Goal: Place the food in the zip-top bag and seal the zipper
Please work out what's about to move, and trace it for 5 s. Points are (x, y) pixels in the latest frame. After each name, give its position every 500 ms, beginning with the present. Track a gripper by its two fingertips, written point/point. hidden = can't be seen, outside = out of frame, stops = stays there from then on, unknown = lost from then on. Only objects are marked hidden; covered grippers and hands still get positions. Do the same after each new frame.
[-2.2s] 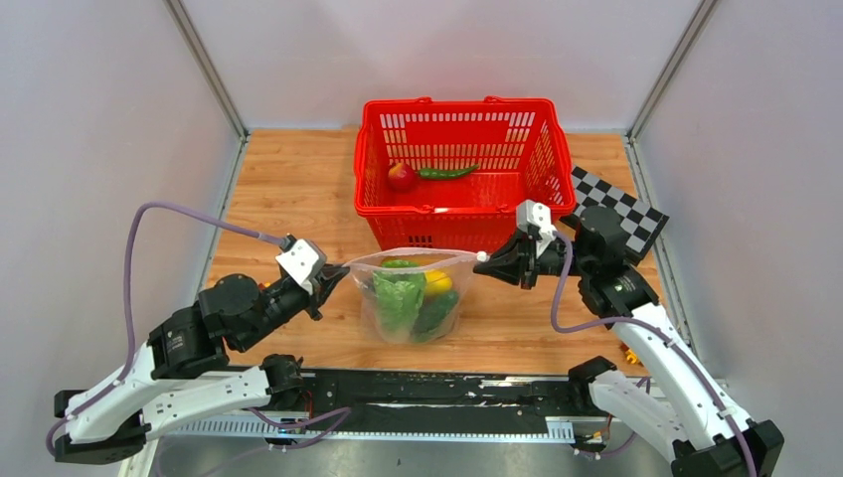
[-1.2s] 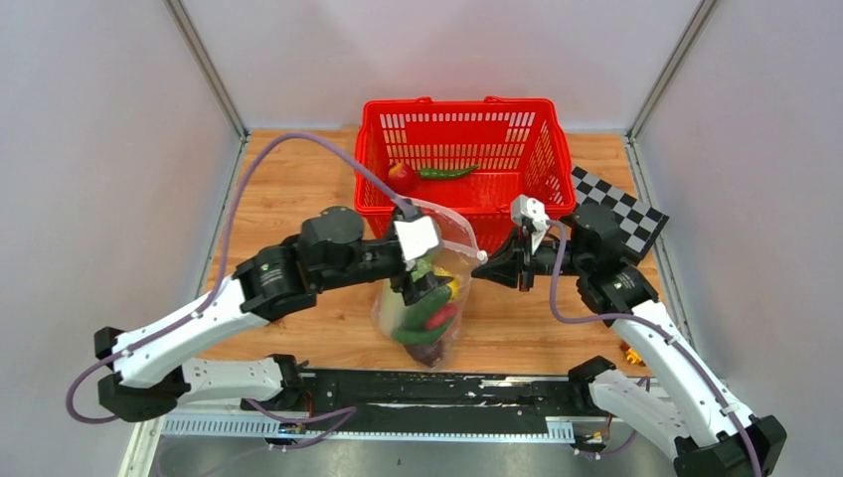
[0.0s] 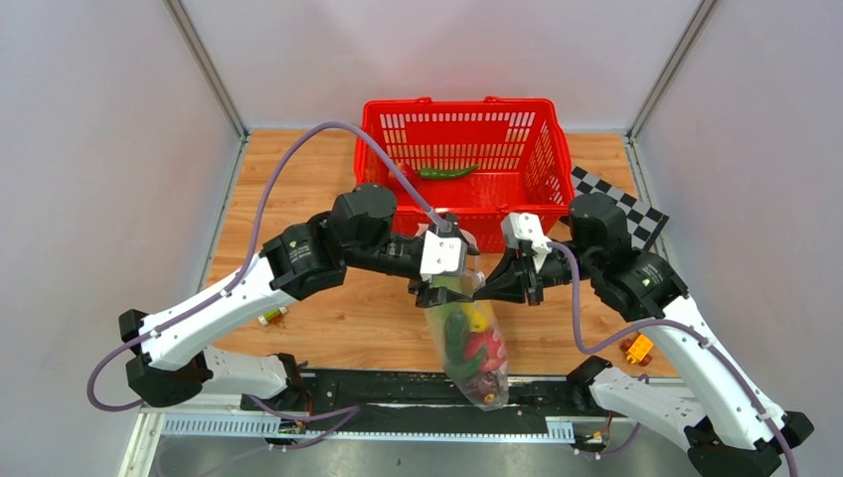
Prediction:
robot's left gripper: (478, 257)/(473, 300) (485, 271)/(481, 287) (479, 275)/(477, 285) (480, 281)/(479, 282) (477, 277)/(477, 277) (475, 275)/(475, 275) (479, 272)/(479, 273) (478, 270)/(477, 279) (476, 272)/(476, 272) (458, 274)/(458, 274) (443, 278)/(443, 278)
robot's right gripper: (473, 295)/(473, 293) (474, 298)/(473, 296) (477, 296)/(476, 295) (476, 296)/(476, 295) (478, 295)/(477, 278) (473, 279)/(473, 277) (472, 277)/(472, 276) (474, 277)/(474, 276) (478, 275)/(478, 274) stops

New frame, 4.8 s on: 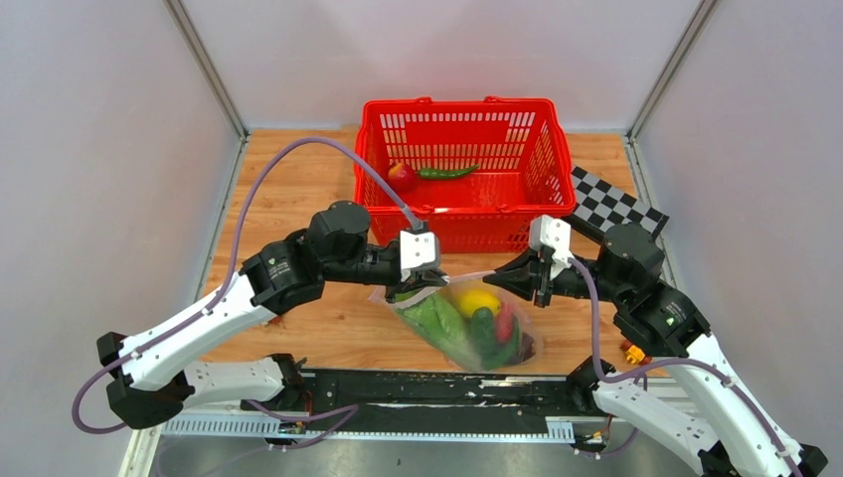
clear zip-top bag of food: (464, 321) (461, 320) (459, 319) (459, 319) (456, 313) (455, 305) (454, 303) (454, 303) (457, 305) stops
robot's left gripper: (444, 279)/(444, 279) (450, 279)/(450, 279) (451, 281)/(451, 281) (451, 281)/(451, 281) (446, 275)/(446, 275) (429, 275)/(429, 275) (414, 280)/(414, 280) (431, 282)/(431, 282) (434, 281)/(434, 281) (427, 278)/(427, 278) (400, 280)/(400, 280)
robot's right gripper: (484, 276)/(485, 274) (475, 290)/(478, 256) (464, 283)/(465, 253) (461, 279)/(461, 275) (471, 273)/(471, 271) (474, 264)/(474, 263) (475, 264)/(476, 262) (459, 279)/(462, 242) (447, 282)/(447, 270) (451, 276)/(451, 274) (456, 273)/(456, 271)

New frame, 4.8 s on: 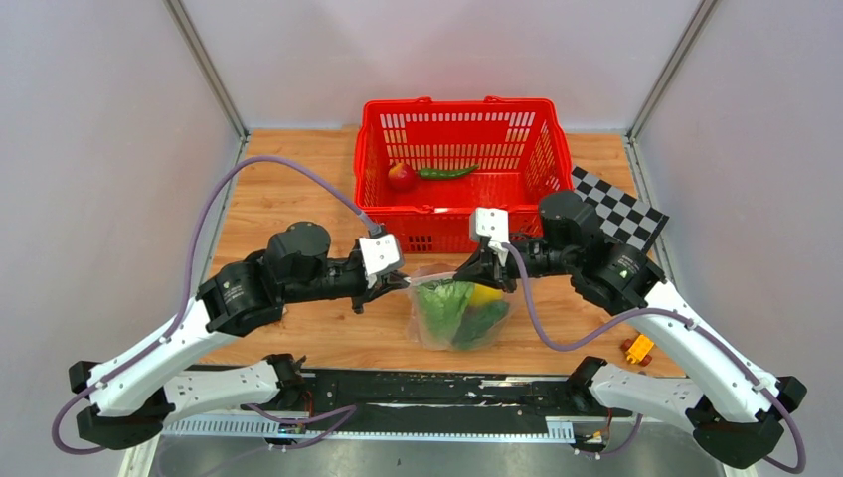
clear zip-top bag of food: (458, 310) (458, 310) (472, 293) (475, 282) (465, 292) (444, 318) (420, 343) stops
robot's left gripper: (406, 281)/(406, 281) (392, 280)/(392, 280) (372, 245)/(396, 287) (339, 227)/(376, 255) (332, 225)/(371, 249) (336, 232)/(374, 255) (344, 276)/(378, 290) (333, 314)/(366, 314) (340, 325)/(365, 319) (351, 322)/(370, 316) (359, 323)/(364, 323)
robot's right gripper: (456, 274)/(456, 272) (457, 272)/(457, 271) (473, 253)/(473, 251) (481, 239)/(482, 238) (436, 271)/(438, 265) (414, 285)/(417, 272) (428, 314)/(432, 303) (424, 323)/(428, 311) (420, 326)/(425, 313) (416, 328)/(420, 316) (411, 329)/(414, 322)

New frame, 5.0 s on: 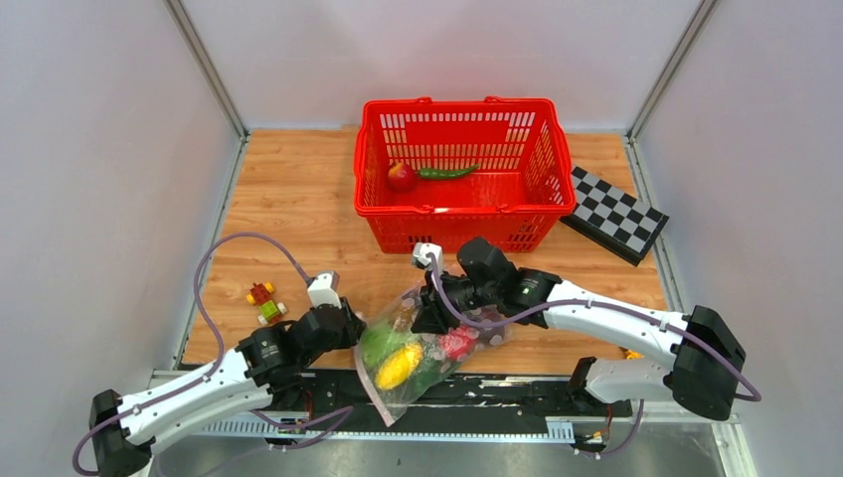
clear zip-top bag of food: (423, 348) (415, 322) (407, 297) (406, 287) (405, 283) (414, 286) (428, 293) (451, 291) (460, 286) stops
robot's left gripper: (358, 324)/(364, 323) (371, 287)/(371, 287) (393, 247)/(393, 247) (404, 227)/(404, 227) (402, 225)/(402, 225) (401, 223)/(401, 223) (352, 208)/(390, 217) (379, 230)/(405, 271) (416, 255)/(428, 288) (422, 259)/(426, 270) (417, 255)/(423, 268)
robot's right gripper: (411, 329)/(414, 322) (406, 338)/(411, 320) (409, 331)/(427, 296) (405, 295)/(436, 270) (416, 269)/(433, 260) (406, 270)/(414, 264) (436, 250)/(437, 250) (450, 242)/(451, 241) (446, 233)/(446, 232) stops

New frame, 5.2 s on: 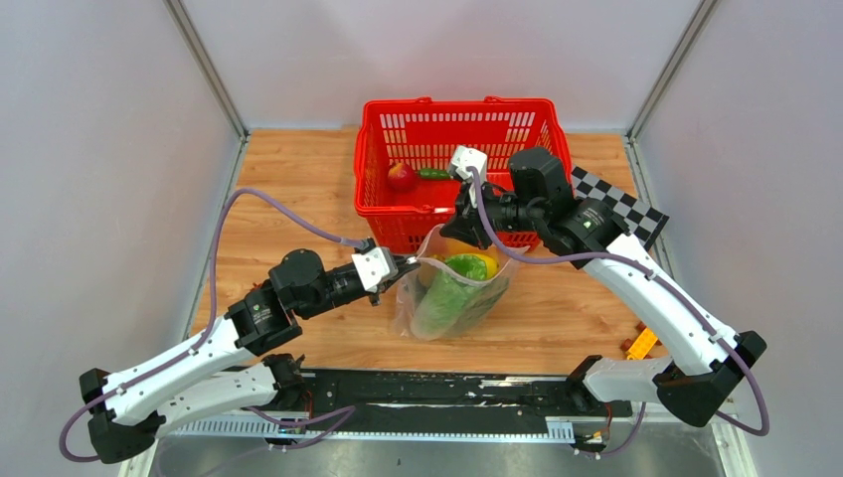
robot's left gripper: (418, 261)/(418, 261) (408, 255)/(412, 263) (412, 253)/(416, 261) (411, 257)/(411, 257) (399, 247)/(409, 263) (407, 255)/(407, 255) (414, 257)/(414, 257) (417, 259)/(417, 259) (416, 258)/(416, 258) (415, 257)/(415, 257) (405, 256)/(405, 256)
robot's right gripper: (442, 230)/(443, 229) (443, 230)/(443, 229) (443, 230)/(443, 229) (442, 232)/(442, 231) (442, 232)/(442, 231) (435, 237)/(445, 216) (409, 268)/(409, 235) (407, 265)/(405, 245) (407, 264)/(406, 250) (410, 261)/(409, 255) (412, 258)/(412, 253)

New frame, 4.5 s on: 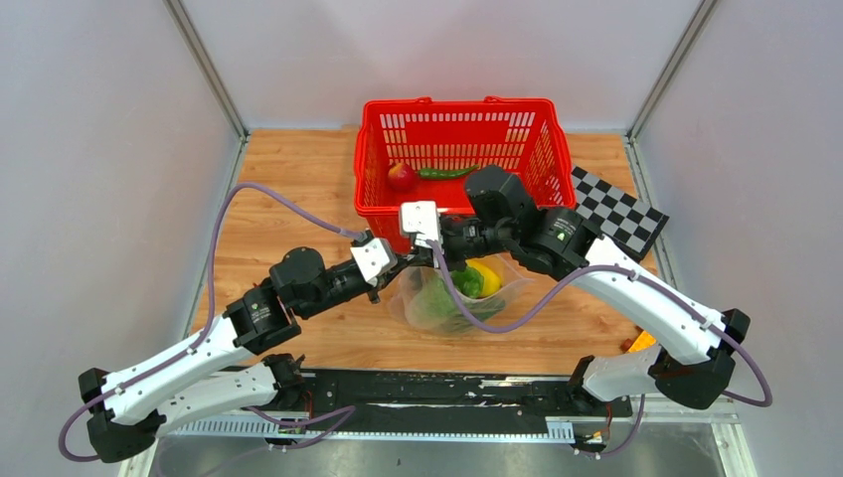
clear zip-top bag of food: (454, 290) (449, 292) (443, 295) (435, 293) (425, 288) (422, 284) (423, 284) (412, 278) stops
robot's left gripper: (414, 257)/(414, 257) (404, 256)/(404, 256) (394, 256)/(394, 256) (380, 255)/(380, 255) (362, 248)/(362, 248) (355, 243)/(355, 243) (355, 243)/(355, 243) (349, 239)/(349, 239) stops
robot's right gripper: (410, 261)/(409, 255) (412, 258)/(412, 253) (428, 259)/(428, 254) (450, 261)/(451, 256) (470, 263)/(471, 258) (486, 265)/(488, 260) (497, 263)/(499, 259) (484, 280)/(503, 244) (470, 273)/(482, 244) (476, 285)/(485, 255) (455, 283)/(458, 268)

